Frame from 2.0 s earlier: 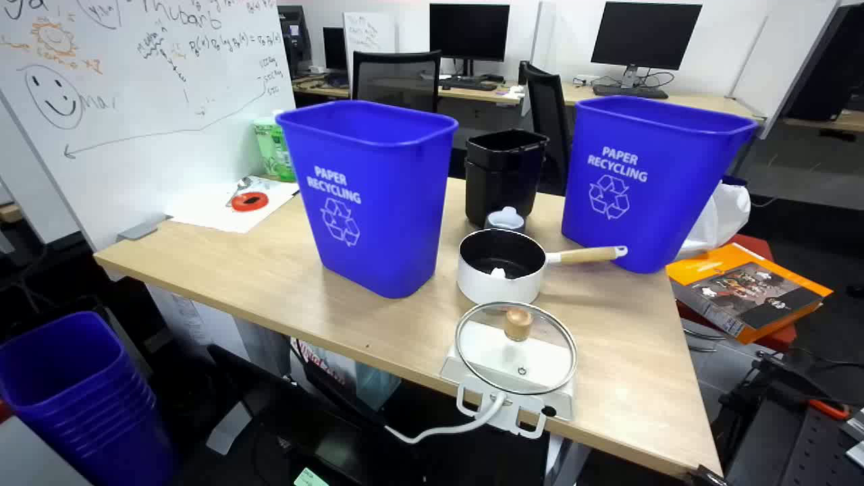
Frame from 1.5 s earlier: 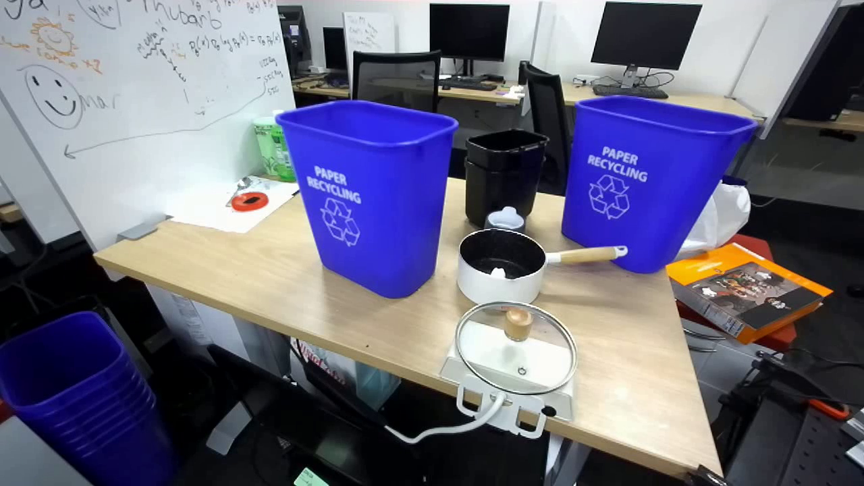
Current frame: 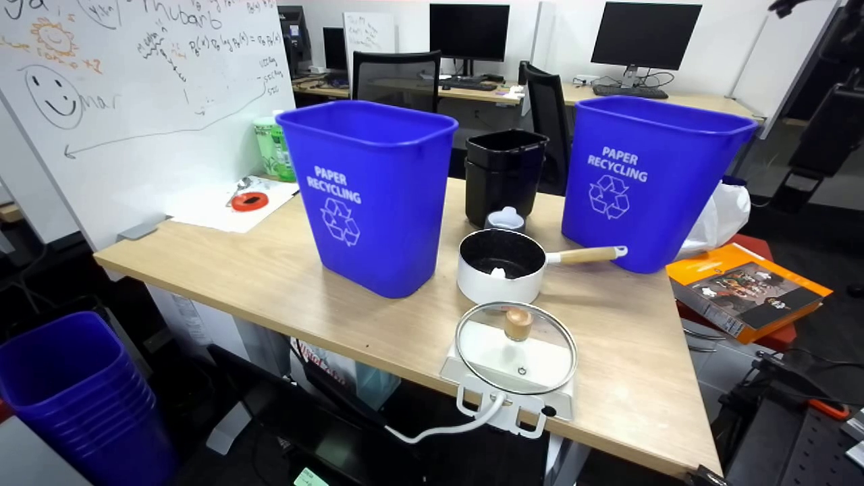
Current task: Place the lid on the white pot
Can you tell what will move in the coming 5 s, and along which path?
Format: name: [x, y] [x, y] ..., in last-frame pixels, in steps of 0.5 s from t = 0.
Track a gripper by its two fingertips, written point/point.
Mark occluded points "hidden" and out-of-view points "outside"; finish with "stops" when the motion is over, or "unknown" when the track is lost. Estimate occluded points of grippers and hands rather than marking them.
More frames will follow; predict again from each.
gripper: [802, 179]/[783, 209] [799, 189]/[777, 216] [711, 228]/[687, 255] [624, 278]/[603, 319] [591, 304]/[573, 351] [592, 302]/[573, 349] [593, 306]/[577, 355] [575, 303]/[562, 353] [551, 303]/[538, 352] [535, 298]/[522, 345] [531, 290]/[515, 335]

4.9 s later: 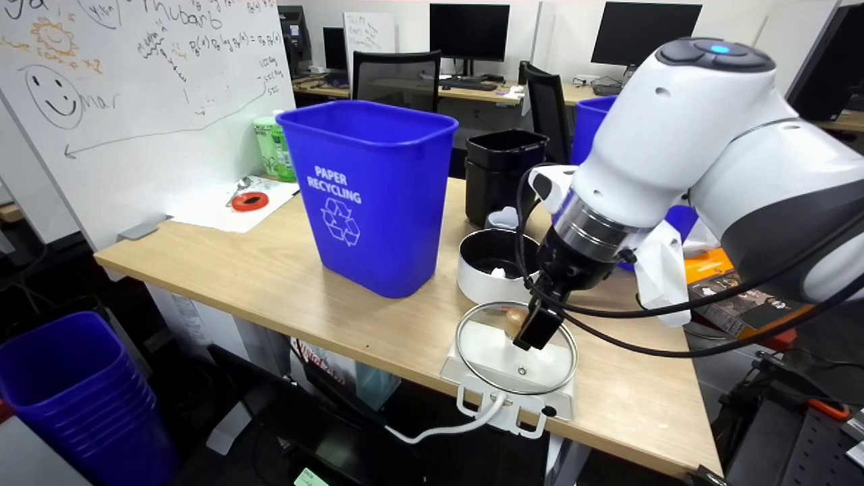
glass lid with wooden knob: [516, 347] [516, 347] [516, 347] [516, 346] [515, 344] [510, 344] [509, 338] [508, 314] [514, 284] [521, 254] [524, 239]
gripper: [535, 298]/[521, 344] [524, 298]/[504, 342] [515, 298]/[493, 342] [519, 311]/[497, 355] [509, 310]/[494, 338] [504, 311]/[494, 329] [505, 310]/[494, 327] [503, 284]/[489, 297] [489, 245]/[472, 253] [517, 212]/[502, 223] [527, 218]/[511, 228]

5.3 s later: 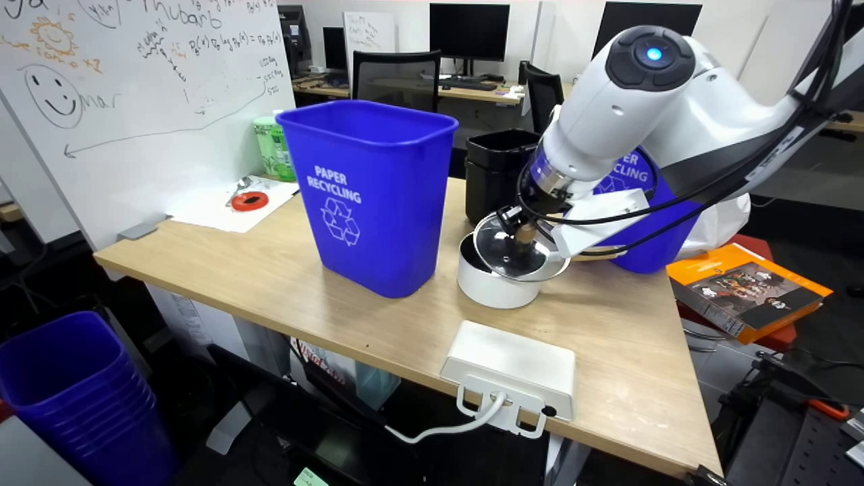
glass lid with wooden knob: [521, 244] [522, 246] [518, 247] [508, 246] [489, 233] [476, 219] [474, 228] [475, 236] [481, 242] [484, 248] [486, 251]
blue paper recycling bin: [373, 193] [373, 193] [373, 193] [373, 193] [368, 193] [359, 192] stops
gripper: [526, 223]/[510, 231] [526, 224]/[510, 233] [524, 225]/[507, 232] [514, 223]/[496, 226] [497, 218]/[479, 219] [477, 190]/[460, 194] [473, 202]/[455, 208] [478, 210]/[461, 216] [481, 211]/[465, 219] [488, 221]/[472, 229] [490, 225]/[473, 234]

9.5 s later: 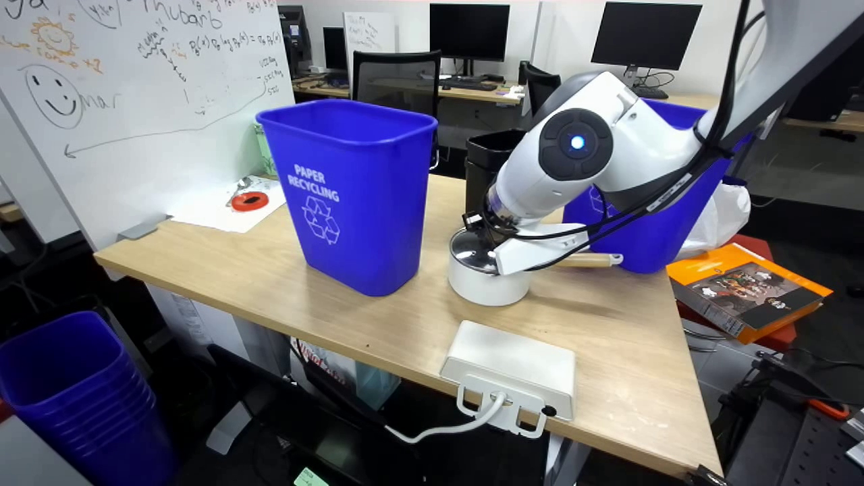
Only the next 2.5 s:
gripper: [498, 221]/[481, 227] [500, 220]/[483, 225] [501, 219]/[484, 224] [500, 214]/[483, 221] [505, 212]/[479, 221] [512, 183]/[471, 198]

